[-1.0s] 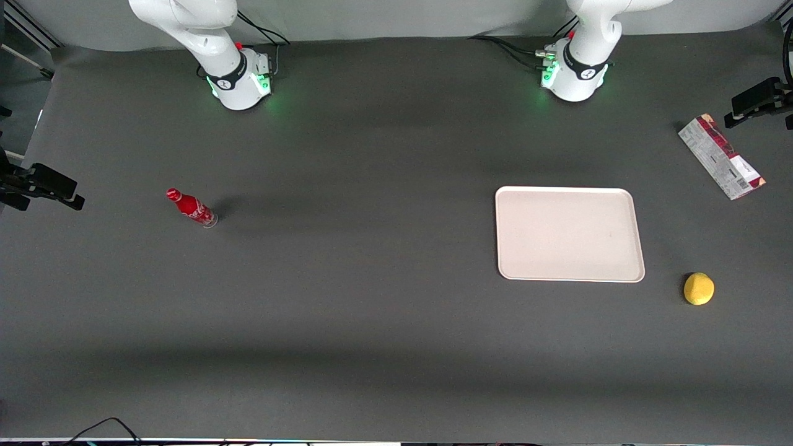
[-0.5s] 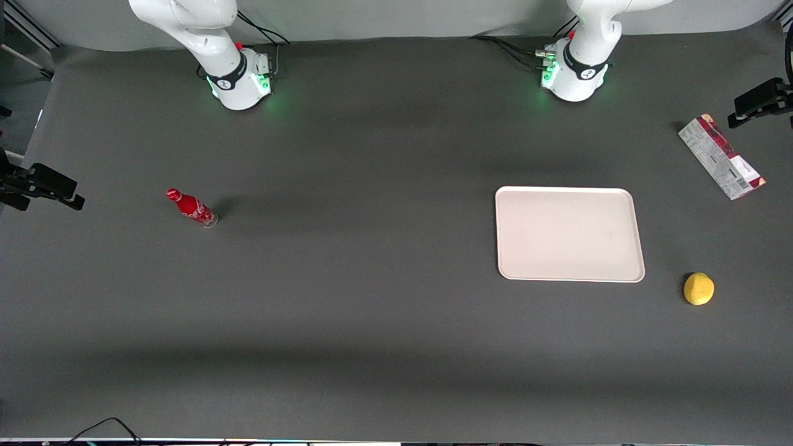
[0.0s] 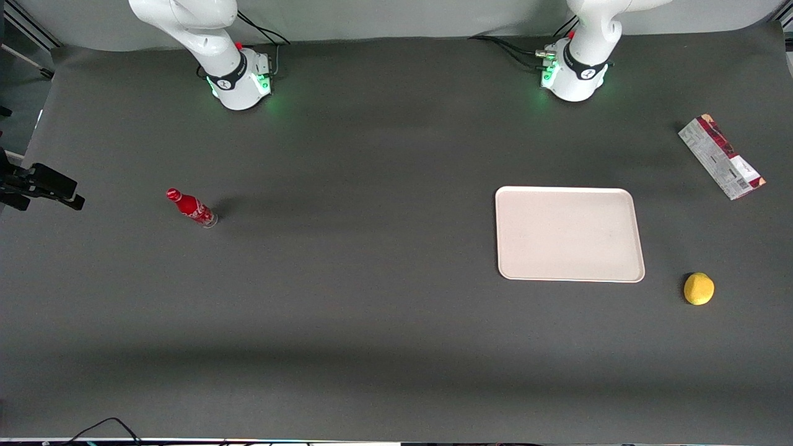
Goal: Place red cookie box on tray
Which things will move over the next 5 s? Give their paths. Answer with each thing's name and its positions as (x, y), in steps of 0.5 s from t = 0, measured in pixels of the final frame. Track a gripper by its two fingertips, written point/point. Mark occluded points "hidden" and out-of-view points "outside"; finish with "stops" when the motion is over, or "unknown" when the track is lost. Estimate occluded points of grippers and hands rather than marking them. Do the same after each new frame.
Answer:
red cookie box: (721, 156) (721, 156) (721, 156) (722, 156) (727, 159) (789, 164) (731, 195) (678, 222) (649, 233) (634, 233) (624, 233)
right gripper: outside (753, 162)/(778, 155) (717, 158)/(739, 149) (703, 152)/(724, 145) (714, 151)/(729, 147) (779, 160)/(789, 157) (717, 185)/(736, 183) (664, 212)/(683, 212) (635, 225)/(652, 225) (618, 223)/(635, 223) (618, 222)/(636, 222)

